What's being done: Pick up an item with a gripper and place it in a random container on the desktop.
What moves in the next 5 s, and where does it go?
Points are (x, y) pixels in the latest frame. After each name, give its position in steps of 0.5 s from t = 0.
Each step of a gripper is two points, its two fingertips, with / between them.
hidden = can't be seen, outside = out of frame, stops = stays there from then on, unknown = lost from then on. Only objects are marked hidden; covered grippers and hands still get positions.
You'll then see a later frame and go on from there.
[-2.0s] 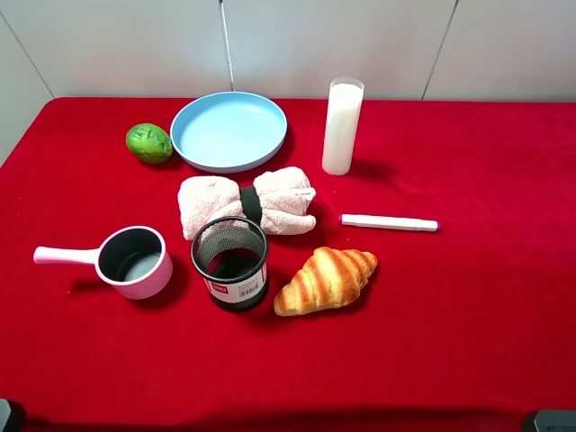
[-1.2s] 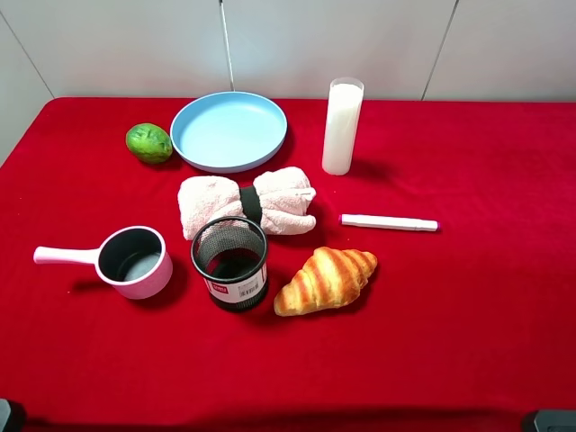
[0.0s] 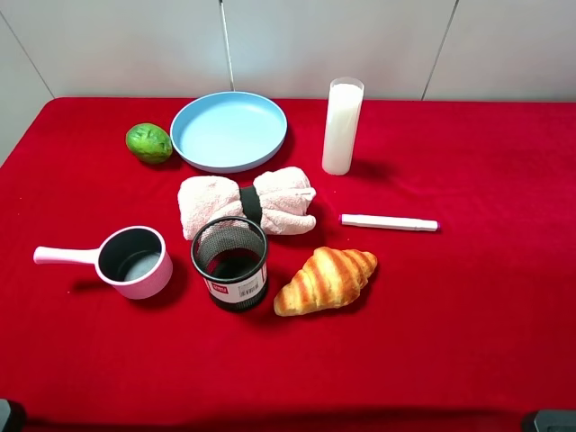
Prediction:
black robot gripper: outside outside outside (21, 121)/(3, 70) (55, 110)/(27, 62) (97, 114)/(76, 70) (114, 129)/(97, 85) (131, 143)/(119, 101) (144, 150)/(134, 109) (153, 153)/(142, 111) (157, 170)/(147, 127)

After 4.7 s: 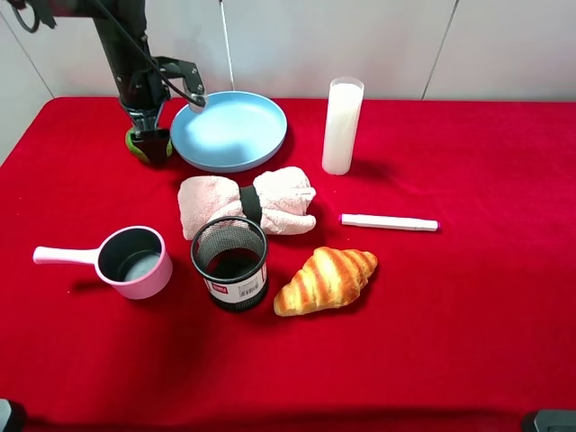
green lime: (148, 143) (149, 143) (149, 145) (148, 143) (141, 128) (131, 108) (151, 99) (180, 85) (205, 82) (220, 100) (225, 110)
black robot gripper: (158, 165)/(147, 122) (156, 174)/(148, 131) (154, 170)/(148, 133) (152, 164)/(147, 131) (146, 152)/(140, 118) (137, 132)/(131, 99) (161, 124)/(149, 90) (193, 109)/(174, 78) (220, 104)/(197, 76) (235, 121)/(212, 94) (242, 130)/(217, 104)

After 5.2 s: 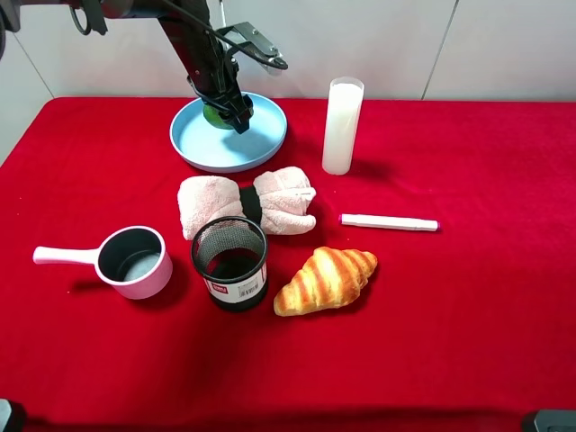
green lime: (226, 112) (233, 115) (240, 119) stops
black robot gripper: (242, 131)/(218, 105) (245, 133)/(214, 104) (248, 135)/(211, 104) (248, 133)/(209, 101) (241, 119)/(200, 88) (238, 88)/(193, 56) (212, 70)/(159, 36) (155, 70)/(86, 32) (94, 63)/(4, 18) outside outside

